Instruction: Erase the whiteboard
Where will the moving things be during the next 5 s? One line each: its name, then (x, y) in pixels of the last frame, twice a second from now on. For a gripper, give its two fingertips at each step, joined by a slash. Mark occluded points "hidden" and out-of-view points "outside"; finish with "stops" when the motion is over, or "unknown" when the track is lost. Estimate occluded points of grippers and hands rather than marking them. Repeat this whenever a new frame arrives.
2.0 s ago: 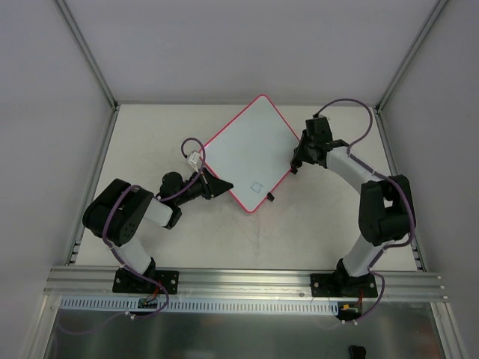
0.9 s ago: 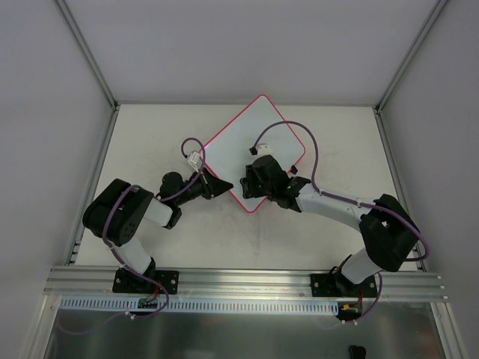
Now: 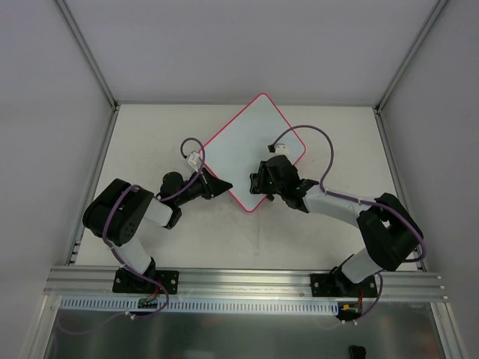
black eraser: (254, 183) (258, 182) (272, 182) (274, 181) (264, 184) (253, 187) (253, 184) (258, 181) (270, 176) (261, 181) (254, 184)
robot's right gripper: (254, 182)/(259, 183) (258, 182)/(262, 183) (273, 180)/(277, 181) (281, 183)/(286, 184) (262, 181)/(267, 181) (251, 186)/(256, 185) (250, 184)/(255, 183) (259, 178)/(263, 178) (271, 173)/(276, 173) (258, 181)/(263, 181) (250, 185)/(255, 185)

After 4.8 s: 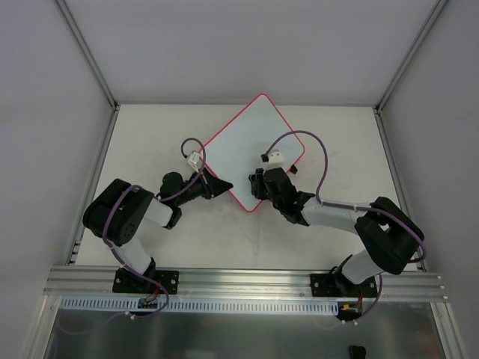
black eraser: (254, 184) (254, 185) (261, 175) (259, 181) (256, 185) (255, 182) (254, 182) (253, 185) (254, 176) (280, 177) (303, 201)
robot's right gripper: (252, 185)/(256, 184) (251, 185)/(256, 184) (259, 174)/(263, 174) (257, 181)/(261, 180) (253, 187)/(257, 186) (252, 181)/(257, 180) (252, 180)/(256, 180) (251, 186)/(255, 186) (251, 171)/(255, 171) (272, 169)/(276, 169) (308, 205)/(313, 206)

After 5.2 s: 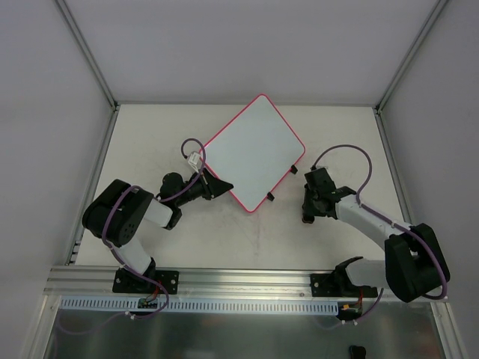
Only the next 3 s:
robot's left gripper: (233, 185)/(233, 185) (232, 189)/(234, 189) (227, 194)/(234, 194) (213, 193)/(222, 201) (181, 189)/(199, 194) (178, 203)/(198, 207) (178, 203)/(197, 207)
robot's right gripper: (305, 211)/(310, 211) (297, 208)/(311, 209) (295, 199)/(312, 201) (298, 195)/(322, 195) (304, 200)/(328, 200) (305, 208)/(328, 209) (304, 207)/(327, 208)

